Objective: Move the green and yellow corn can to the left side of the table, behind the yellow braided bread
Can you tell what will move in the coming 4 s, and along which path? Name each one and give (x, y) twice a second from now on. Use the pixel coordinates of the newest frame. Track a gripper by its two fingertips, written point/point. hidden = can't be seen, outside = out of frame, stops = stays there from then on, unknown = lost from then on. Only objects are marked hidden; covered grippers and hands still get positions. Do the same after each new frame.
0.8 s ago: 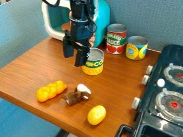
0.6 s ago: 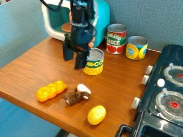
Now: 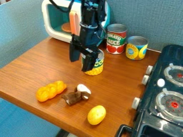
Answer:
green and yellow corn can: (93, 61) (93, 61) (93, 61) (92, 61) (79, 57) (63, 52) (51, 51) (43, 51) (43, 51)
black robot gripper: (74, 61)/(86, 71) (83, 56)/(95, 65) (89, 54)/(102, 63) (89, 56)/(102, 65) (75, 53)/(88, 61) (57, 47)/(71, 54) (45, 46)/(59, 52) (36, 47)/(51, 53) (35, 48)/(50, 54)

